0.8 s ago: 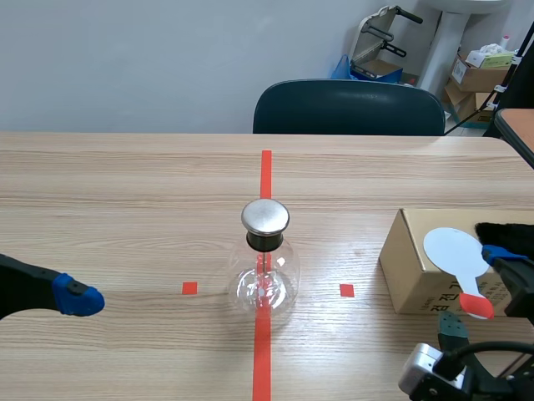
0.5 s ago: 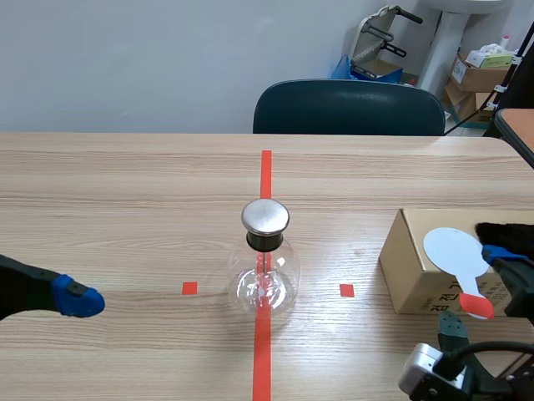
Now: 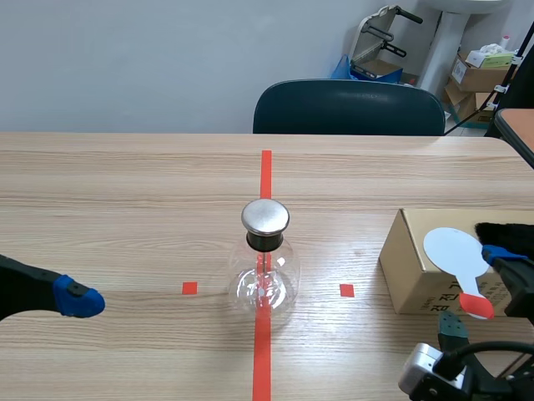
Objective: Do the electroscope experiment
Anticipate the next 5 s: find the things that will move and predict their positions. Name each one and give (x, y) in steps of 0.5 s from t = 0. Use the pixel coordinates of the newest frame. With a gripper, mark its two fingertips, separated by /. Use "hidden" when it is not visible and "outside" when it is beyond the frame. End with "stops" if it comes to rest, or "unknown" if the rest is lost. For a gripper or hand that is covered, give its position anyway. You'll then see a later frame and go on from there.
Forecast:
robot's left gripper: (94, 308)/(62, 399) (94, 308)/(63, 399) (94, 306)/(65, 396) (94, 306)/(65, 396) (94, 306)/(65, 396) (95, 308)/(66, 398) (119, 282)/(123, 344) (116, 193)/(147, 220) (8, 171)/(49, 190) outside outside
robot's right gripper: (447, 318)/(490, 260) (447, 318)/(490, 260) (447, 318)/(490, 260) (447, 318)/(490, 260) (447, 318)/(490, 260) (448, 320)/(492, 262) outside (523, 301)/outside (401, 199)/(501, 135) (319, 262)/(397, 183) (319, 261)/(396, 182)

